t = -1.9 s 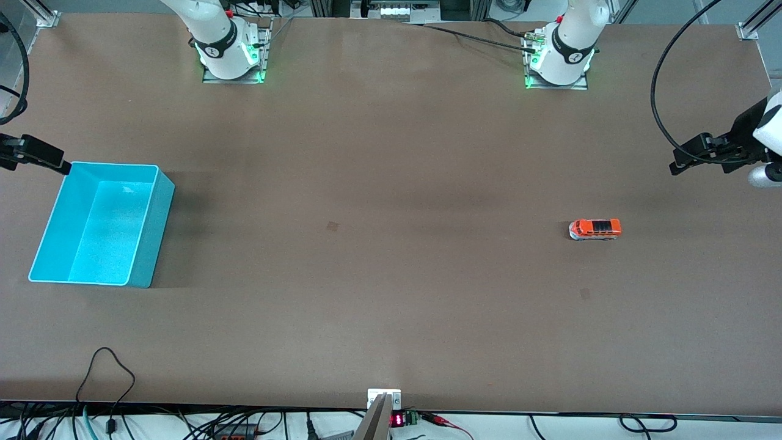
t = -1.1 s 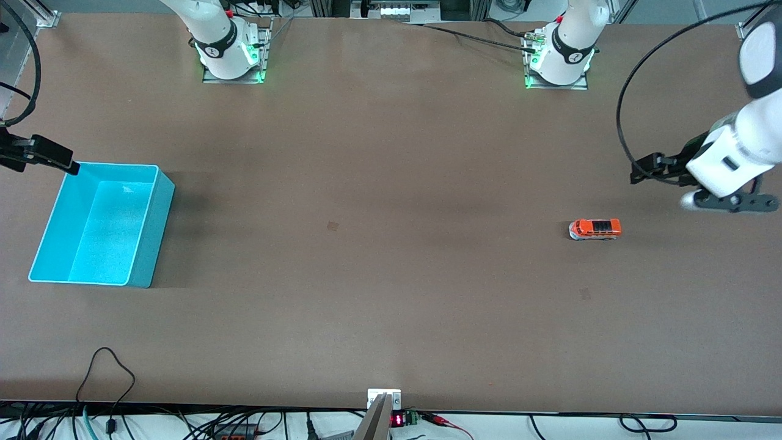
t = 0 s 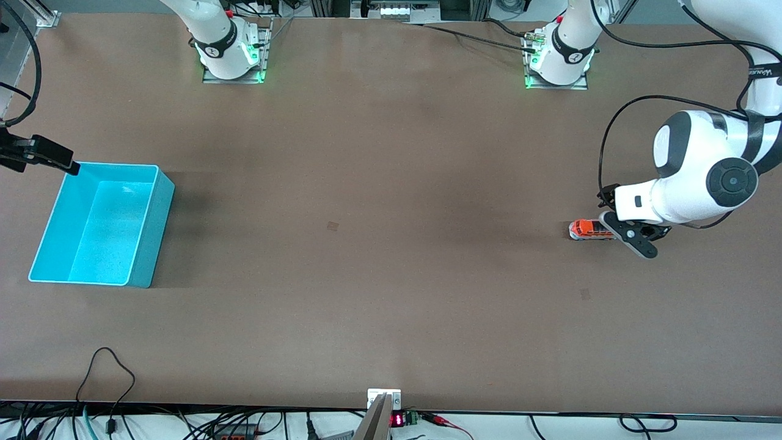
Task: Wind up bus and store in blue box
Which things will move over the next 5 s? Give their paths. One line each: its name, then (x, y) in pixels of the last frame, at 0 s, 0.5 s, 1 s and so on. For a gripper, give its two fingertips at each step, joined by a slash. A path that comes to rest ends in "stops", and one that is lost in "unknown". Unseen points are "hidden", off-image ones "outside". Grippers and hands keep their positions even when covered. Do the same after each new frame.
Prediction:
orange toy bus: (595, 229) (595, 229) (595, 229) (595, 229) (595, 229) (595, 229) (595, 229) (595, 230) (608, 231) (638, 231) (649, 229)
robot's left gripper: (602, 205)/(631, 229) (603, 210)/(616, 242) (606, 216)/(615, 248) (595, 218)/(601, 249) (591, 214)/(596, 244) (590, 218)/(594, 241) (590, 221)/(594, 239) (591, 222)/(594, 238) (602, 222)/(604, 238) (635, 223)/(639, 240) (650, 221)/(652, 239)

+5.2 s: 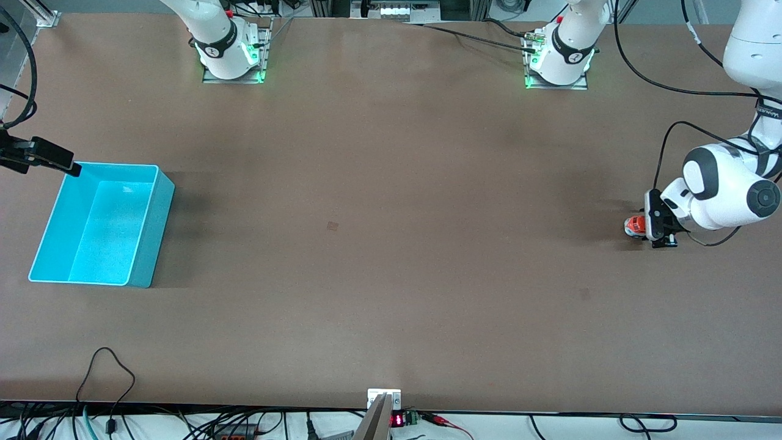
orange toy bus: (649, 227) (586, 223) (524, 218) (433, 212) (317, 205) (219, 198) (192, 197) stops
robot's left gripper: (642, 213)/(644, 238) (663, 203)/(663, 236) (662, 204)/(659, 240) (640, 213)/(643, 251) (632, 219)/(648, 257) (639, 229)/(671, 261) (653, 238)/(697, 258) (674, 224)/(722, 227) (679, 201)/(725, 200) (674, 195)/(719, 191) (669, 184)/(714, 182)
robot's right gripper: (29, 169)/(77, 172) (29, 169)/(77, 172) (30, 170)/(78, 172) (38, 176)/(84, 178) (39, 176)/(84, 179) (54, 183)/(98, 185) (67, 192)/(110, 188) (90, 190)/(131, 185) (130, 193)/(168, 185) (154, 195)/(182, 175) (166, 204)/(186, 176)

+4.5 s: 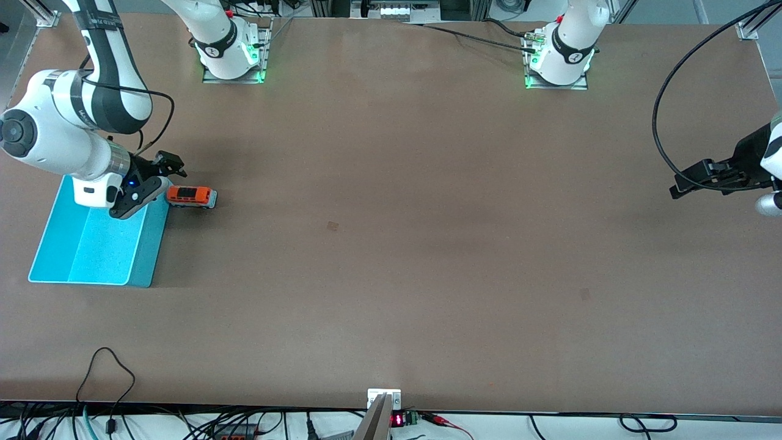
orange toy bus: (192, 197) (192, 197) (192, 197) (192, 198) (195, 200) (206, 204) (188, 210) (122, 202) (107, 201) (115, 201) (125, 200)
robot's left gripper: (674, 194)/(719, 191) (669, 184)/(713, 182) (669, 186)/(714, 183) (670, 183)/(715, 181) (672, 183)/(717, 180) (672, 183)/(717, 180) (671, 182)/(716, 180) (667, 181)/(712, 179) stops
robot's right gripper: (154, 196)/(182, 175) (168, 204)/(187, 176) (182, 210)/(197, 182) (184, 214)/(197, 187) (188, 210)/(197, 195) (201, 213)/(216, 203) (183, 220)/(202, 214) (105, 209)/(125, 208) (95, 205)/(113, 206) (106, 209)/(128, 211) (79, 214)/(112, 217)

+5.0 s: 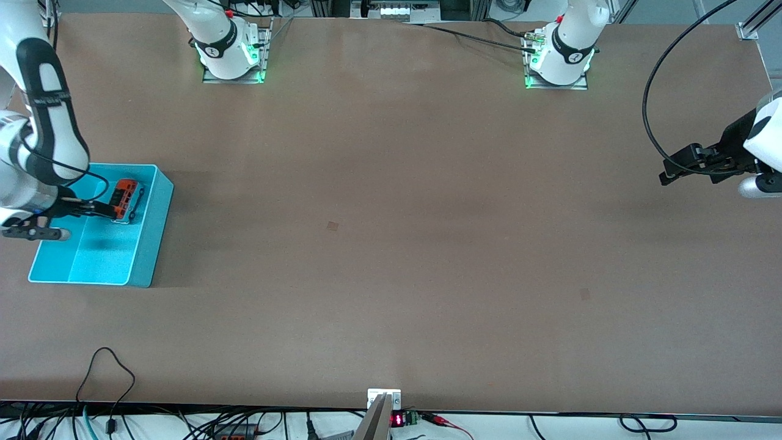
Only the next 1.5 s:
robot's right gripper: (82, 214)/(115, 216) (21, 200)/(62, 201) (11, 175)/(55, 171) (29, 176)/(76, 172)

